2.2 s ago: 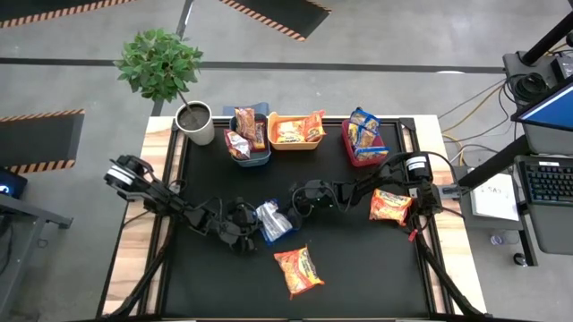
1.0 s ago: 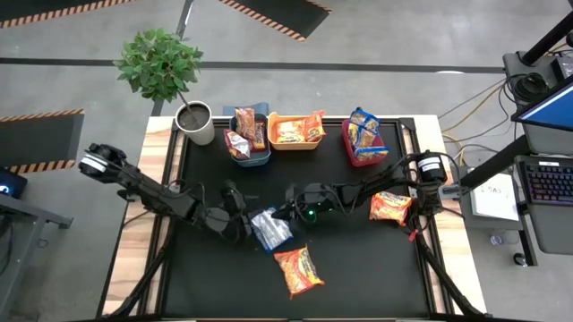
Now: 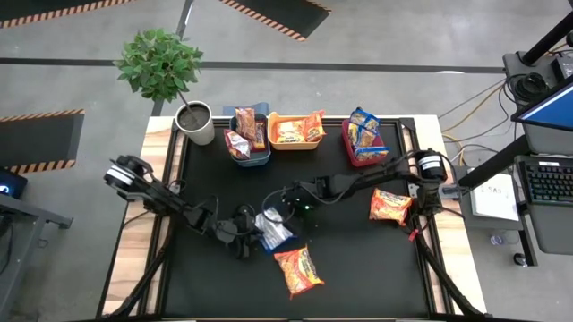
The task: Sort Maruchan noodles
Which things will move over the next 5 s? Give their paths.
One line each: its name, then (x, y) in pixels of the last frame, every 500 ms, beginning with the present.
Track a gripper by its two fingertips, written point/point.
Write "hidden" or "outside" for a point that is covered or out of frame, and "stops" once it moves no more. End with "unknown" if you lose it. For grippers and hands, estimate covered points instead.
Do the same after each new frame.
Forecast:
blue and white noodle packet: (274, 230) (275, 230) (274, 230) (271, 232) (269, 233) (266, 234) (263, 232) (267, 208) (309, 146) (356, 139) (368, 145)
left gripper: (265, 234)/(262, 231) (266, 235)/(264, 231) (267, 235)/(265, 232) (266, 235)/(264, 232) (261, 228)/(260, 224) (256, 220)/(255, 217) (250, 202)/(249, 198) (241, 179)/(238, 174) (240, 173)/(236, 169) stops
right gripper: (288, 228)/(268, 207) (288, 230)/(269, 215) (284, 231)/(270, 223) (277, 230)/(271, 225) (275, 230)/(270, 225) (273, 229)/(269, 225) (271, 227)/(267, 223) (275, 205)/(272, 201) (312, 149)/(309, 145) (354, 143)/(350, 140) (367, 151)/(362, 148)

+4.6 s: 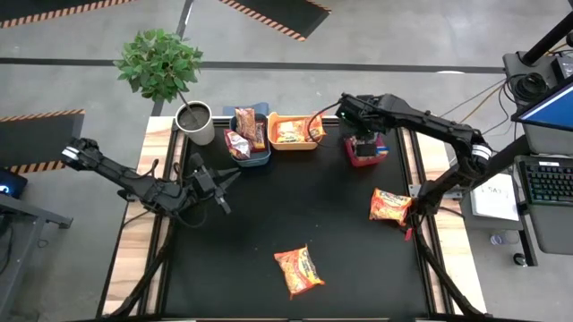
orange noodle packet: (390, 207) (390, 207) (390, 207) (390, 207) (390, 207) (390, 207) (357, 210) (316, 214) (249, 224) (215, 229) (215, 230)
left gripper: (240, 173)/(236, 168) (241, 174)/(237, 169) (241, 174)/(237, 169) (241, 174)/(237, 169) (241, 174)/(237, 169) (241, 174)/(237, 169) (241, 174)/(238, 169) (242, 174)/(238, 169) (244, 177)/(241, 173) (239, 211)/(232, 200) (225, 238)/(222, 223)
right gripper: (363, 145)/(358, 142) (368, 152)/(363, 149) (370, 152)/(359, 149) (372, 152)/(355, 149) (354, 159)/(338, 155) (348, 213)/(330, 209) (342, 220)/(329, 211) (336, 213)/(329, 198) (323, 205)/(318, 193) (300, 203)/(297, 197) (285, 203)/(284, 199)

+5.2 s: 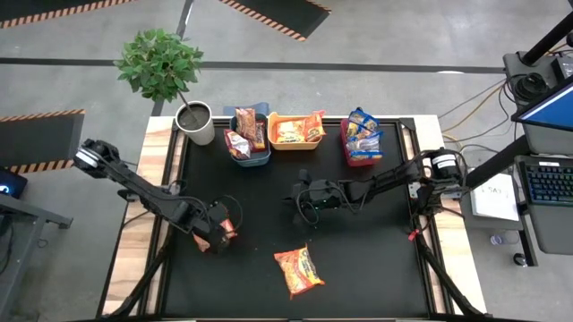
orange noodle packet: (215, 231) (241, 225) (240, 228) (239, 227) (238, 225) (238, 223) (236, 223) (239, 221) (253, 213) (268, 205) (283, 193)
left gripper: (218, 242)/(220, 227) (237, 237)/(239, 226) (232, 237)/(235, 228) (231, 237)/(233, 229) (230, 236)/(232, 229) (230, 235)/(232, 228) (231, 234)/(233, 227) (231, 233)/(233, 225) (233, 224)/(235, 216) (235, 215)/(238, 207) (236, 208)/(236, 201)
right gripper: (282, 202)/(281, 199) (277, 197)/(277, 193) (278, 200)/(278, 194) (268, 215)/(262, 202) (260, 227)/(247, 208) (254, 225)/(244, 211) (248, 221)/(244, 216) (250, 219)/(247, 214) (261, 213)/(258, 209) (273, 208)/(269, 203) (285, 198)/(282, 194)

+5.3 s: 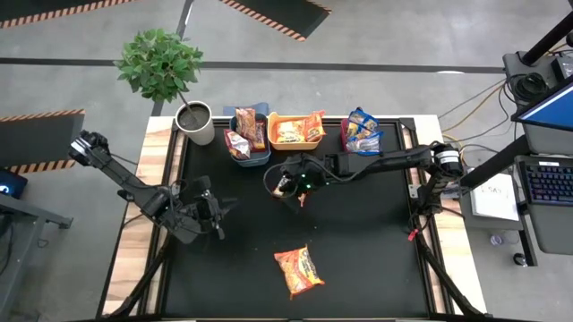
orange noodle packet: (292, 186) (289, 183) (285, 184) (283, 190) stops
left gripper: (237, 203)/(235, 199) (239, 204)/(237, 199) (241, 204)/(239, 199) (250, 207)/(247, 202) (266, 201)/(264, 197) (272, 199)/(271, 194) (273, 199)/(272, 194) (274, 199)/(273, 194) (274, 199)/(273, 194) (272, 201)/(270, 191) (266, 202)/(262, 186)
right gripper: (293, 192)/(289, 188) (295, 187)/(292, 182) (292, 191)/(290, 185) (295, 200)/(292, 179) (303, 191)/(292, 172) (305, 190)/(289, 172) (305, 189)/(287, 172) (298, 191)/(286, 179) (290, 192)/(285, 186) stops

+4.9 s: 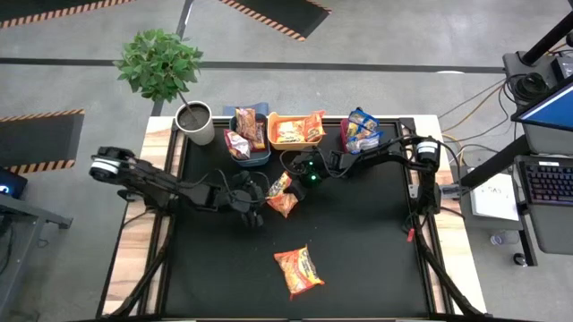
orange noodle packet: (282, 195) (281, 183) (279, 172) (282, 156) (293, 136) (295, 131) stops
orange noodle packet: (298, 271) (298, 271) (298, 271) (298, 271) (298, 271) (298, 271) (298, 271) (298, 271) (298, 272) (294, 266) (280, 241)
left gripper: (267, 203)/(263, 186) (261, 200)/(258, 187) (254, 196)/(253, 189) (251, 194)/(250, 190) (251, 194)/(250, 190) (251, 194)/(250, 190) (251, 194)/(250, 190) (251, 194)/(250, 190) (260, 207)/(259, 203) (268, 219)/(268, 214) (271, 225)/(270, 220)
right gripper: (287, 192)/(284, 189) (288, 181)/(284, 177) (288, 169)/(285, 165) (288, 155)/(284, 150) (286, 137)/(281, 133) (289, 133)/(279, 129) (290, 155)/(278, 149) (286, 218)/(273, 209) (297, 245)/(286, 234) (303, 261)/(295, 250) (292, 244)/(289, 238)

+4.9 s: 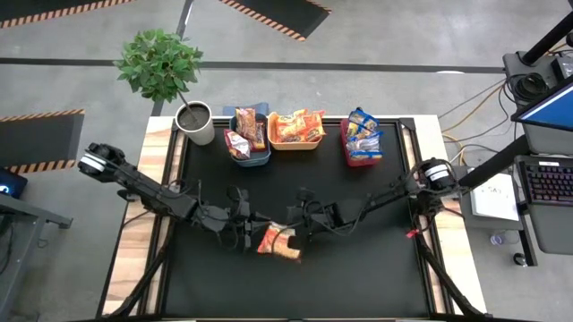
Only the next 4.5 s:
orange noodle packet: (279, 241) (282, 237) (285, 233) (285, 230) stops
left gripper: (271, 224)/(270, 219) (270, 233)/(269, 225) (270, 242)/(268, 231) (273, 236)/(271, 232) (272, 233)/(271, 230) (271, 232)/(270, 229) (271, 231)/(271, 228) (272, 231)/(271, 228) (273, 229)/(271, 226) (277, 224)/(274, 222)
right gripper: (291, 244)/(288, 239) (296, 241)/(294, 236) (302, 238)/(300, 233) (302, 234)/(300, 229) (302, 232)/(300, 227) (302, 230)/(300, 226) stops

